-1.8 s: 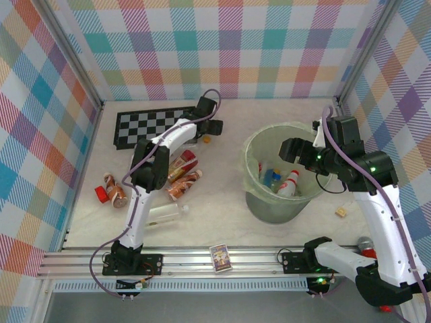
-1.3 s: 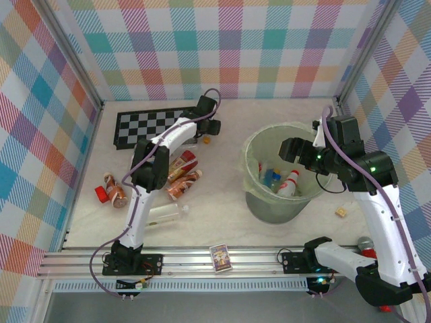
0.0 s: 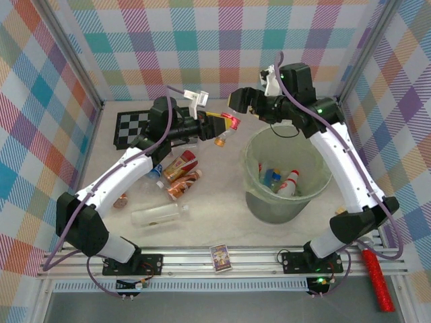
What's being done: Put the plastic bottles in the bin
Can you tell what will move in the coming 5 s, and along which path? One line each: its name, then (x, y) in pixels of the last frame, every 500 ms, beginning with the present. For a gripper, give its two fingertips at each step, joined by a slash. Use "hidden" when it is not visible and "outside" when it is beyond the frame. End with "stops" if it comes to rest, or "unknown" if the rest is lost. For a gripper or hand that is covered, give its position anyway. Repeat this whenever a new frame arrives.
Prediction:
red-label bottle with orange cap: (230, 125) (232, 125) (236, 113) (265, 133) (300, 159) (284, 170) (272, 178) stops
clear unlabeled bottle with white cap: hidden hidden hidden hidden (201, 111) (201, 111) (201, 111) hidden hidden (195, 104) hidden
robot's left gripper: (225, 119)/(231, 122) (228, 119)/(233, 122) (226, 118)/(233, 125) (206, 108)/(221, 111) (197, 101)/(216, 101) (195, 104)/(213, 103) (198, 101)/(216, 99) (199, 105)/(215, 103) (203, 106)/(218, 103) (209, 111)/(227, 113) (195, 119)/(213, 120)
robot's right gripper: (230, 102)/(250, 110) (231, 103)/(245, 108) (236, 95)/(249, 99) (279, 99)/(294, 103) (301, 138)/(317, 143) (286, 151)/(300, 156) (276, 155)/(297, 165) stops

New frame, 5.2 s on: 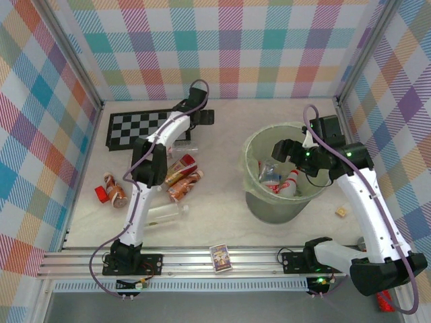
robot's left gripper: (189, 117)/(207, 117) (190, 108)/(209, 109) (202, 106)/(220, 107) (198, 117)/(214, 116) (195, 119)/(211, 116) (200, 94)/(216, 90) (198, 100)/(215, 95) (195, 104)/(212, 101) (191, 112)/(209, 110) (192, 115)/(208, 113) (192, 118)/(207, 115)

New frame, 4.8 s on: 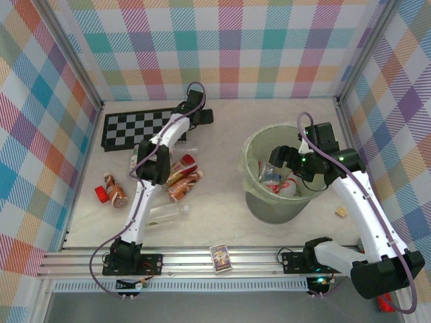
clear unlabeled bottle with white cap: hidden (200, 102) (198, 101) (196, 90) (212, 98) (217, 103) (219, 106) (248, 127) (285, 155) (292, 179) (289, 183)
robot's left gripper: (192, 118)/(207, 117) (192, 116)/(203, 114) (194, 116)/(199, 115) (194, 106)/(200, 105) (204, 118)/(210, 118) (211, 130)/(216, 130) (210, 131)/(221, 132) (183, 147)/(203, 143) (164, 160)/(185, 154) (161, 165)/(179, 162) (161, 170)/(179, 166)
robot's right gripper: (273, 160)/(293, 169) (273, 160)/(293, 169) (273, 159)/(293, 168) (271, 146)/(288, 155) (241, 110)/(257, 118) (217, 90)/(232, 98) (220, 88)/(229, 93) (253, 71)/(264, 74) (308, 126)/(322, 130) (291, 162)/(304, 165) (285, 157)/(305, 163)

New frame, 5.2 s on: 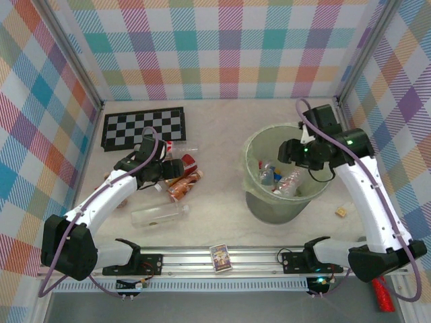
square clear bottle with cream label: (159, 215) (159, 215) (159, 215) (159, 215) (159, 215) (159, 215) (159, 214) (159, 213) (160, 212) (160, 214) (158, 192)
robot's left gripper: (160, 172)/(179, 169) (162, 179)/(180, 176) (160, 187)/(179, 185) (149, 204)/(174, 198) (150, 217)/(168, 197) (153, 226)/(163, 202) (159, 227)/(168, 205) (159, 219)/(165, 204) (157, 220)/(167, 198) (162, 221)/(169, 206) (158, 199)/(165, 187)
robot's right gripper: (282, 156)/(299, 160) (273, 175)/(283, 177) (273, 159)/(286, 162) (275, 151)/(293, 156) (275, 146)/(293, 151) (273, 142)/(291, 147) (275, 141)/(292, 146) (274, 140)/(291, 145) (271, 139)/(288, 143) (272, 141)/(289, 145) (266, 133)/(280, 139)

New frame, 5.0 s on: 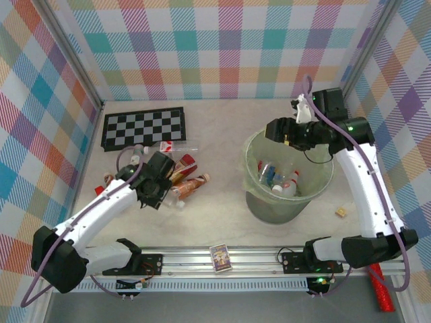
square clear bottle with cream label: (158, 192) (189, 133) (206, 131) (220, 128) (221, 120) (245, 131) (284, 153) (297, 169) (293, 174) stops
robot's left gripper: (158, 200)/(165, 188) (186, 142)/(197, 137) (214, 133)/(219, 130) (217, 135)/(221, 133) (215, 136)/(224, 132) (199, 140)/(209, 135) (181, 151)/(199, 145) (177, 152)/(196, 145) (178, 154)/(197, 148) (176, 156)/(196, 150) (169, 159)/(190, 154)
robot's right gripper: (266, 134)/(280, 139) (247, 116)/(259, 121) (220, 107)/(235, 113) (209, 104)/(221, 110) (211, 102)/(221, 107) (257, 76)/(269, 82) (299, 117)/(314, 123) (291, 148)/(307, 152) (288, 144)/(309, 148) (285, 164)/(297, 165) (279, 153)/(294, 156)

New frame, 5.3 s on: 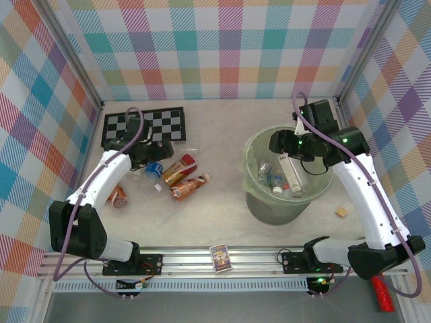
small clear bottle with green and white label: (135, 161) (135, 161) (134, 163) (132, 164) (132, 164) (132, 164) (132, 166) (132, 165) (132, 165) (132, 156) (133, 133)
robot's left gripper: (144, 159)/(167, 152) (124, 165)/(145, 153) (125, 171)/(141, 161) (127, 169)/(138, 161) (123, 173)/(143, 160) (127, 176)/(140, 167) (123, 155)/(136, 145) (128, 169)/(146, 155) (132, 177)/(147, 165) (130, 173)/(141, 164) (151, 141)/(161, 134)
robot's right gripper: (273, 145)/(289, 149) (269, 144)/(289, 149) (269, 145)/(290, 150) (267, 144)/(288, 149) (267, 143)/(287, 149) (267, 143)/(287, 149) (256, 135)/(274, 140) (256, 136)/(275, 142) (259, 138)/(278, 143) (258, 138)/(277, 143) (248, 126)/(263, 132)

